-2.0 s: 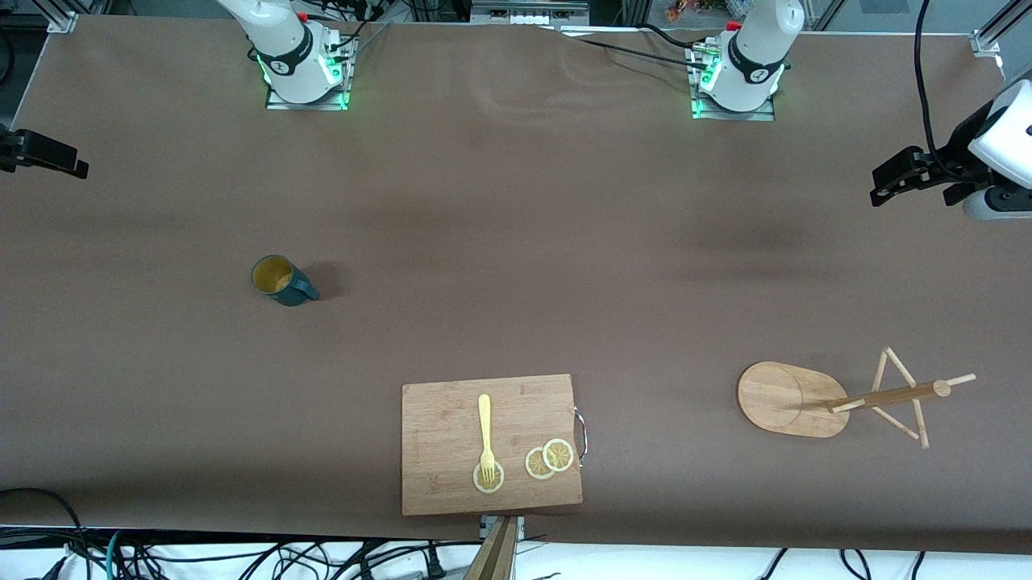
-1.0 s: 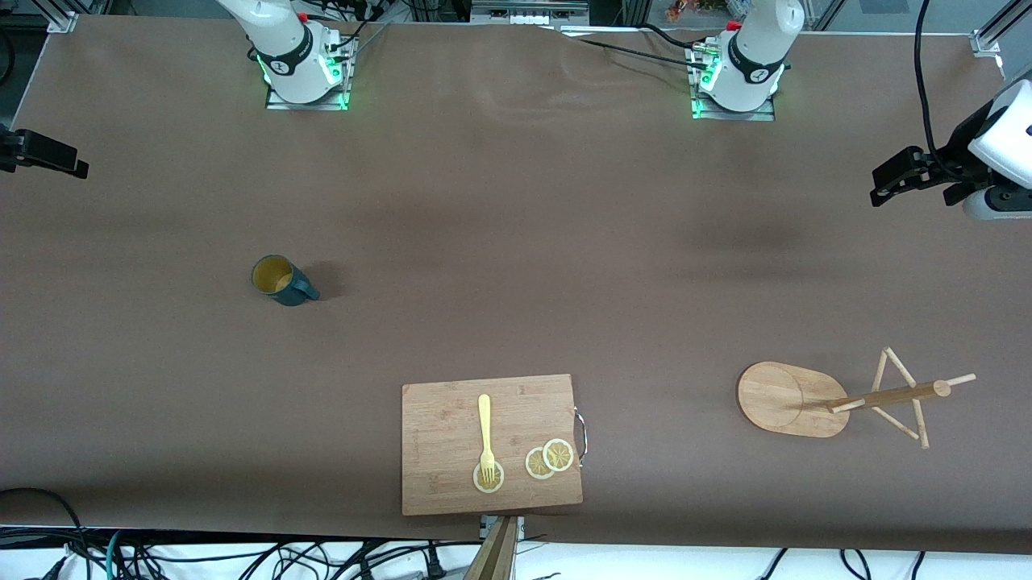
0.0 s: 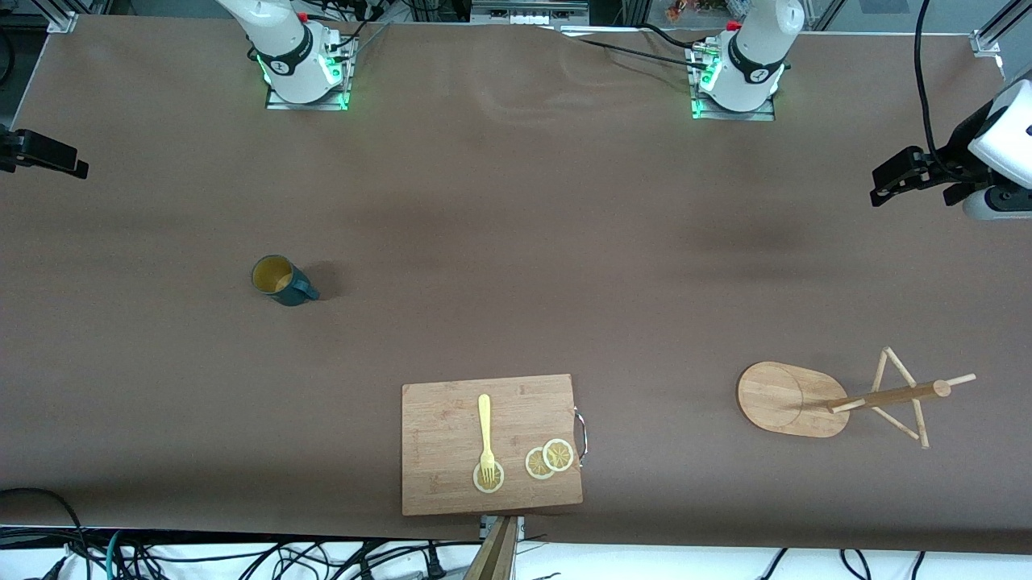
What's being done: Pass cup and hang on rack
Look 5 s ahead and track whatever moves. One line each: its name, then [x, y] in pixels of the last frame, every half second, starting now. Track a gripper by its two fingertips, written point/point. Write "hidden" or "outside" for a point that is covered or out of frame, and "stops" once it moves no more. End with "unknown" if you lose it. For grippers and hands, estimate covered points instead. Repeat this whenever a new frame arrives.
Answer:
robot's right gripper: [16, 165]/[83, 171] [17, 165]/[83, 171] [23, 173]/[88, 179] [55, 197]/[115, 201] [94, 234]/[151, 236] [153, 270]/[204, 271] [193, 278]/[239, 278] [206, 271]/[250, 271] [220, 270]/[262, 270] [227, 270]/[269, 271] [240, 269]/[272, 269]

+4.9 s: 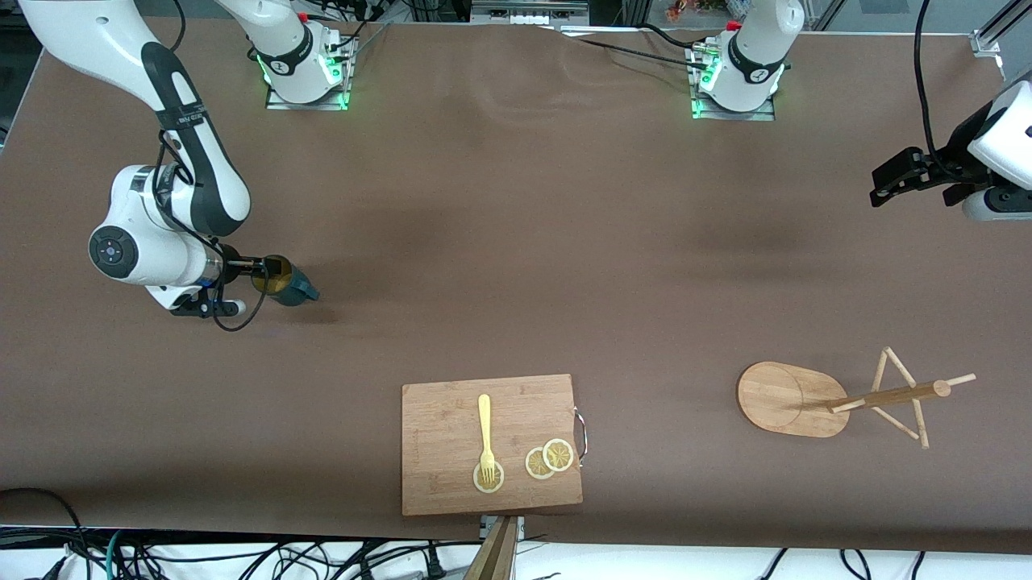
teal mug with yellow interior: [284, 280] [283, 278] [291, 281] [373, 286] [460, 287] [551, 269] [585, 245] [591, 238] stops
robot's left gripper: [875, 199]/[942, 198] [875, 199]/[942, 198] [875, 199]/[942, 198] [875, 200]/[941, 199] [874, 200]/[940, 200] [874, 201]/[940, 200] [874, 201]/[940, 200] [874, 201]/[940, 200] [873, 201]/[939, 200] [883, 213]/[951, 213] [867, 230]/[936, 232]
robot's right gripper: [235, 269]/[275, 269] [254, 270]/[263, 270] [255, 281]/[257, 281] [311, 298]/[313, 298] [441, 282]/[443, 282] [528, 264]/[531, 265] [559, 240]/[562, 241] [569, 232]/[571, 233] [561, 232]/[586, 234] [510, 230]/[557, 230] [373, 249]/[429, 241]

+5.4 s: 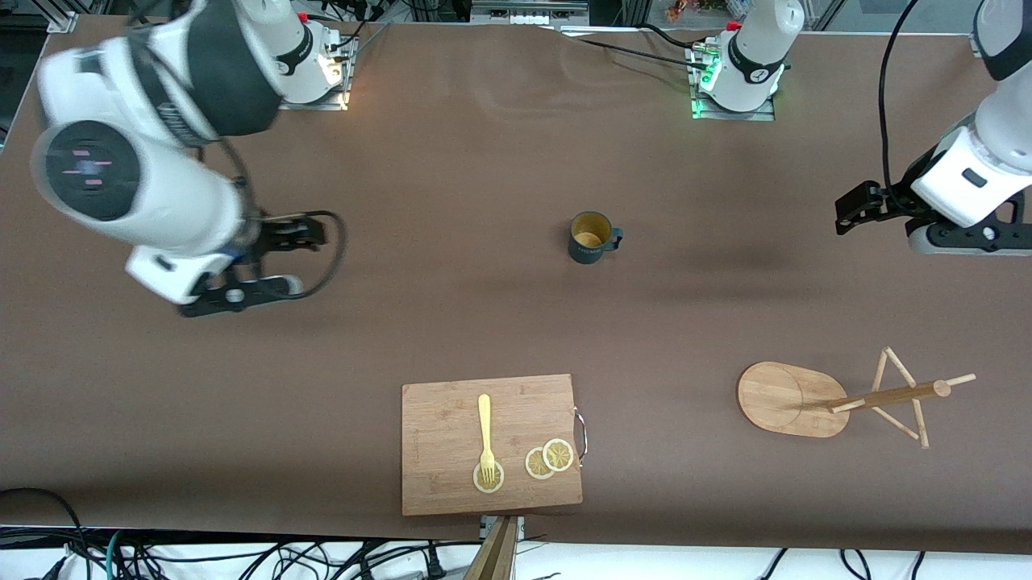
robot's left gripper: [841, 227]/[905, 229] [826, 181]/[887, 185] [776, 196]/[829, 204] [754, 213]/[796, 239] [739, 225]/[766, 262] [712, 230]/[729, 270] [672, 232]/[684, 272] [637, 223]/[644, 262] [612, 215]/[617, 253] [602, 218]/[607, 254] [601, 236]/[602, 245]
robot's right gripper: [249, 256]/[311, 245] [95, 253]/[163, 248] outside/[50, 206] outside/[56, 167] [4, 163]/[75, 168] stops

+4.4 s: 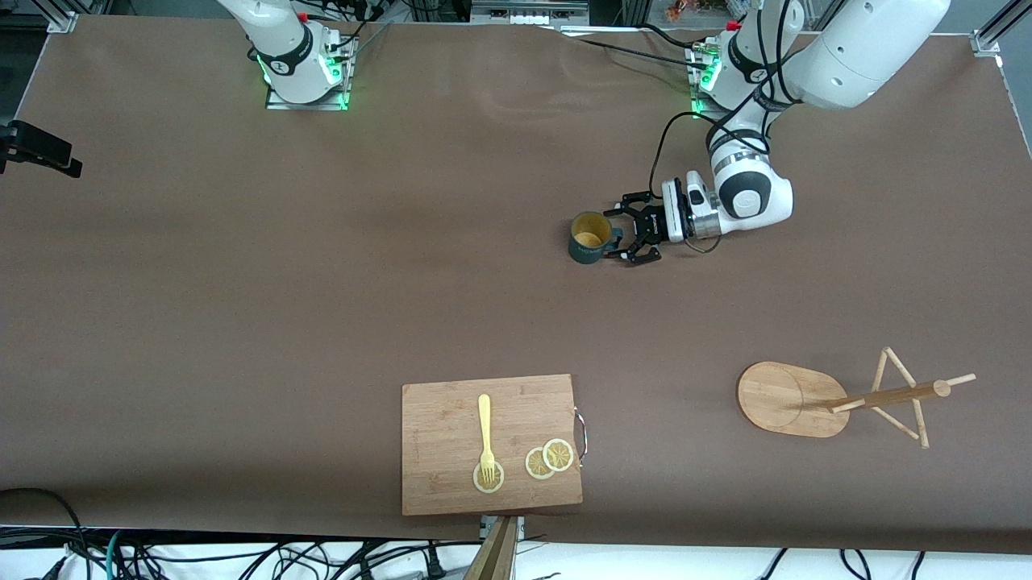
teal mug with yellow interior: [592, 237] [595, 244] [613, 254] [673, 268] [733, 281] [791, 272] [834, 276] [851, 295] [872, 315] [895, 335] [893, 345]
robot's left gripper: [604, 217]/[609, 255] [599, 231]/[602, 246] [625, 255]/[628, 264] [683, 272]/[688, 281] [738, 262]/[739, 271] [804, 245]/[801, 252] [838, 249]/[832, 255] [863, 270]/[855, 274] [884, 288]/[874, 290] [910, 308]/[899, 308] [906, 321]/[895, 322]

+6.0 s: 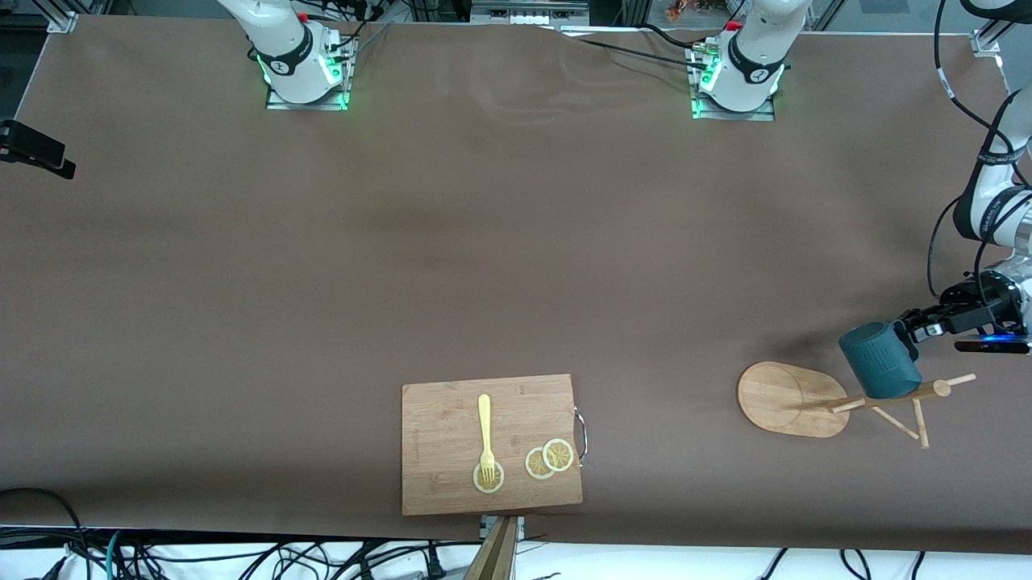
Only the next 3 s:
robot's left gripper: [914, 337]/[895, 337] [971, 336]/[926, 335] [997, 307]/[977, 311] [1001, 251]/[1029, 258] [936, 225]/[991, 226] [882, 226]/[943, 224] [866, 213]/[930, 211]

